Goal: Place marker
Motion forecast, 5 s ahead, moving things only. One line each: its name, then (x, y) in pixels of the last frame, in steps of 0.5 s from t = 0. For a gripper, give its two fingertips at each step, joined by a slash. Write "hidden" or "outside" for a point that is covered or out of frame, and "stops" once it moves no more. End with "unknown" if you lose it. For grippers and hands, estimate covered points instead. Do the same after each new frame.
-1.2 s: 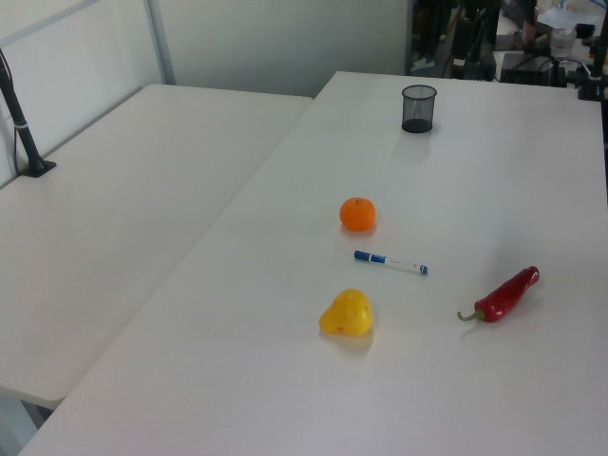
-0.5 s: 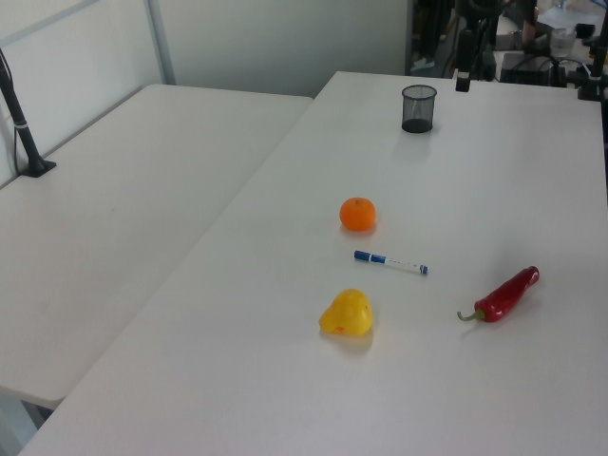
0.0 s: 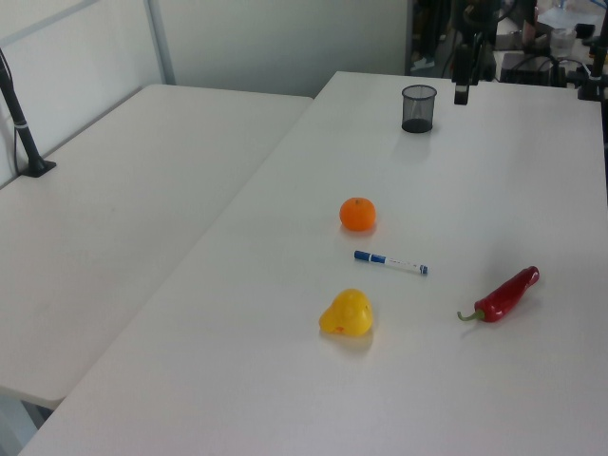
blue and white marker: (390, 262) (390, 262) (390, 262) (390, 262) (390, 262) (390, 262) (391, 261) (390, 243) (404, 192) (440, 127) (461, 80)
gripper: (469, 87)/(459, 105) (430, 143)/(420, 163) (409, 186)/(401, 208) (394, 213)/(383, 234) (388, 228)/(375, 249) (388, 242)/(378, 262) (384, 256)/(381, 263) (381, 250)/(379, 254) (393, 189)/(391, 193) (433, 122)/(430, 125) (460, 75)/(457, 78)

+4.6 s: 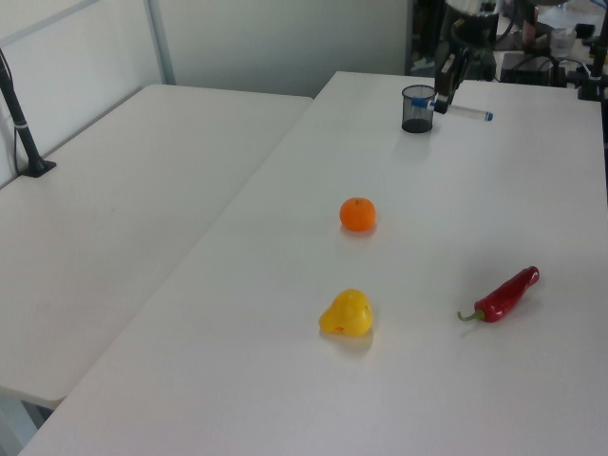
blue and white marker: (451, 109) (464, 69) (463, 36) (450, 36) (433, 50) (422, 64) (417, 72) (425, 94) (418, 101) stops
gripper: (441, 109)/(438, 112) (466, 65)/(462, 68) (455, 30)/(451, 32) (449, 21)/(444, 23) (430, 46)/(425, 48) (420, 57)/(415, 58) (414, 65)/(410, 67) (419, 64)/(406, 69) (428, 50)/(403, 60) (448, 21)/(422, 29) (490, 20)/(464, 28)

